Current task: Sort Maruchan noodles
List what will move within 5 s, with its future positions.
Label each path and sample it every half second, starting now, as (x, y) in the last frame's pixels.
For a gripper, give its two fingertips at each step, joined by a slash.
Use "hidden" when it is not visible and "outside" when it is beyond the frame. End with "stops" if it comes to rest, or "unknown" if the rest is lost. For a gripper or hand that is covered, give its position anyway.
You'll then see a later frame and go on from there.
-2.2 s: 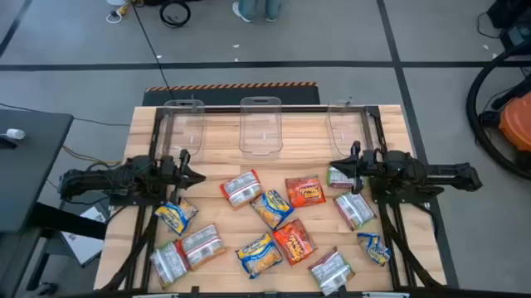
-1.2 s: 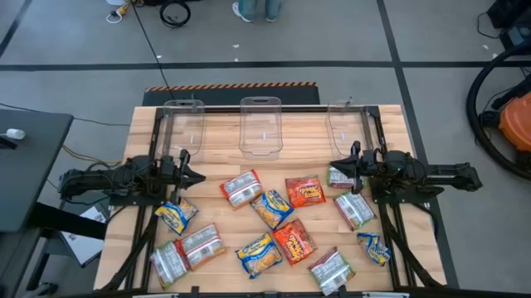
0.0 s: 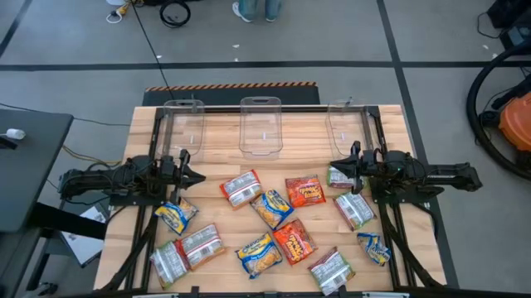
robot's right gripper: (330, 163)/(330, 162) (333, 162)/(333, 160) (324, 167)/(324, 166) (299, 197)/(299, 197) (307, 213)/(307, 204) (306, 207)/(304, 197) (307, 205)/(305, 195) (305, 208)/(302, 198) (294, 211)/(292, 201) (294, 210)/(290, 200) (291, 203)/(290, 198)

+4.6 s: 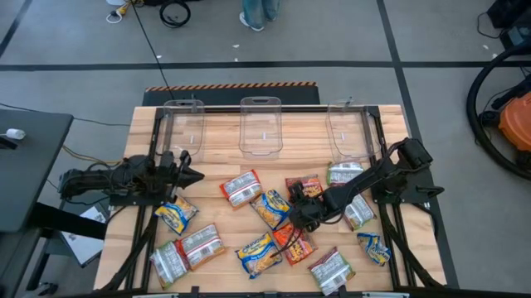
orange ramen packet: (304, 190) (305, 190) (283, 184) (262, 181) (254, 188) (259, 187) (259, 182) (256, 177) (259, 171) stops
robot's left gripper: (204, 176)/(204, 178) (197, 187)/(196, 189) (194, 210)/(194, 211) (227, 207)/(225, 217) (248, 198)/(250, 207) (257, 203)/(261, 212) (243, 204)/(247, 214) (228, 205)/(234, 213) (232, 199)/(238, 207) (232, 200)/(237, 207) (248, 192)/(251, 203)
robot's right gripper: (293, 208)/(289, 199) (289, 202)/(289, 199) (273, 177)/(273, 177) (259, 173)/(259, 173) (250, 180)/(250, 180) (257, 179)/(257, 178) (255, 175)/(255, 175) (248, 178)/(248, 178) (247, 178)/(248, 177) (259, 195)/(260, 183) (288, 186)/(285, 175)

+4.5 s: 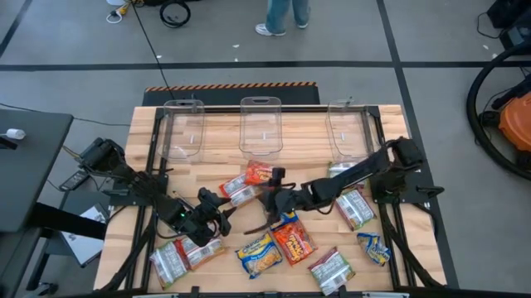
orange ramen packet: (261, 174) (261, 174) (261, 175) (261, 175) (260, 176) (266, 173) (285, 131) (297, 103) (275, 100) (255, 100) (252, 92)
robot's left gripper: (232, 200)/(237, 207) (248, 192)/(251, 203) (266, 179)/(266, 189) (263, 180)/(263, 189) (264, 185)/(264, 186) (267, 174)/(267, 174) (281, 121)/(281, 121) (290, 93)/(290, 93) (253, 97)/(253, 97) (246, 96)/(246, 96) (245, 96)/(245, 96)
robot's right gripper: (259, 195)/(260, 183) (288, 186)/(285, 175) (298, 184)/(300, 171) (300, 188)/(301, 175) (303, 192)/(304, 179) (305, 200)/(306, 187) (288, 182)/(292, 172) (284, 155)/(295, 143) (270, 145)/(277, 134) (252, 123)/(259, 114) (248, 109)/(256, 100)

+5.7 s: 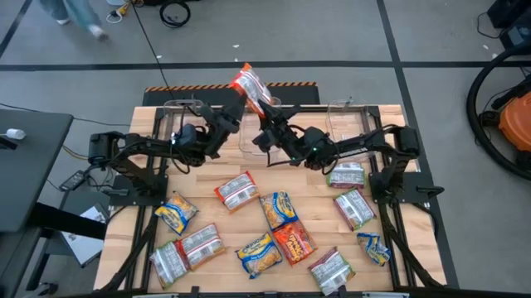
orange ramen packet: (252, 89) (261, 107) (255, 129) (254, 141) (257, 144) (258, 146) (258, 149) (259, 151) stops
robot's left gripper: (248, 97)/(248, 97) (251, 110)/(252, 119) (238, 148)/(243, 159) (234, 153)/(238, 164) (234, 154)/(237, 165) (233, 154)/(237, 166) (233, 154)/(237, 166) (233, 154)/(237, 165) (233, 154)/(237, 165) (233, 154)/(237, 165) (234, 168)/(236, 181)
robot's right gripper: (257, 102)/(259, 100) (268, 113)/(270, 110) (259, 128)/(259, 126) (257, 139)/(258, 137) (261, 144)/(261, 141) (263, 148)/(263, 142) (265, 150)/(265, 147) (266, 152)/(266, 150) (268, 156)/(267, 152) (268, 155)/(267, 147) (265, 169)/(263, 161)

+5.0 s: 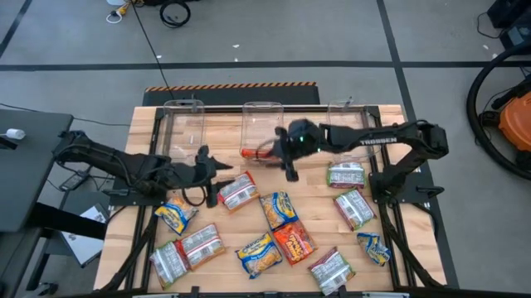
orange ramen packet with white label: (237, 191) (237, 191) (237, 191) (247, 202) (258, 212) (262, 214) (275, 212) (284, 213) (285, 207) (285, 199) (283, 198)
blue and yellow ramen packet: (280, 210) (280, 210) (280, 210) (289, 205) (298, 200) (301, 199) (308, 194) (314, 190) (316, 188) stops
orange ramen packet: (295, 242) (295, 242) (295, 242) (295, 242) (295, 242) (292, 240) (298, 239) (307, 248) (309, 250) (309, 250) (307, 245)
robot's left gripper: (234, 168)/(236, 181) (218, 167)/(223, 177) (215, 174)/(218, 184) (253, 224)/(251, 235) (243, 198)/(245, 209) (245, 193)/(248, 202) (255, 197)/(259, 206) (254, 192)/(258, 202) (254, 194)/(258, 203) (253, 190)/(257, 199) (256, 189)/(259, 199)
robot's right gripper: (265, 169)/(263, 161) (263, 206)/(261, 196) (268, 224)/(266, 215) (269, 225)/(268, 216) (274, 233)/(271, 225) (273, 229)/(269, 216) (283, 220)/(279, 208) (287, 228)/(284, 214) (287, 216)/(285, 204) (291, 214)/(288, 202) (287, 202)/(287, 200)

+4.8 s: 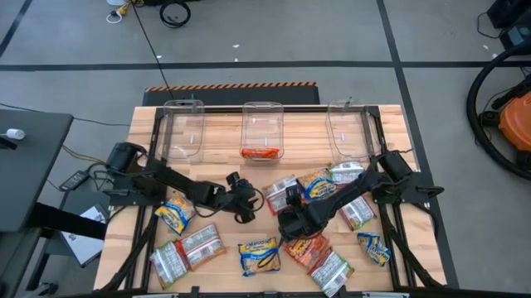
orange ramen packet with white label: (284, 195) (282, 204) (262, 147) (265, 144) (266, 144) (265, 144) (264, 144) (265, 145) (263, 143) (263, 145) (263, 148)
robot's left gripper: (255, 189)/(258, 199) (254, 193)/(256, 205) (235, 199)/(236, 211) (235, 197)/(237, 209) (235, 162)/(240, 173) (239, 136)/(242, 146) (250, 132)/(252, 143) (257, 138)/(257, 148) (255, 140)/(256, 145) (257, 142)/(258, 151) (253, 136)/(255, 145)
robot's right gripper: (289, 207)/(287, 199) (285, 207)/(285, 207) (268, 152)/(268, 152) (268, 137)/(268, 137) (267, 142)/(268, 141) (263, 140)/(263, 140) (264, 141)/(264, 141) (262, 140)/(262, 140) (263, 137)/(263, 133) (268, 134)/(268, 129) (271, 136)/(272, 131)

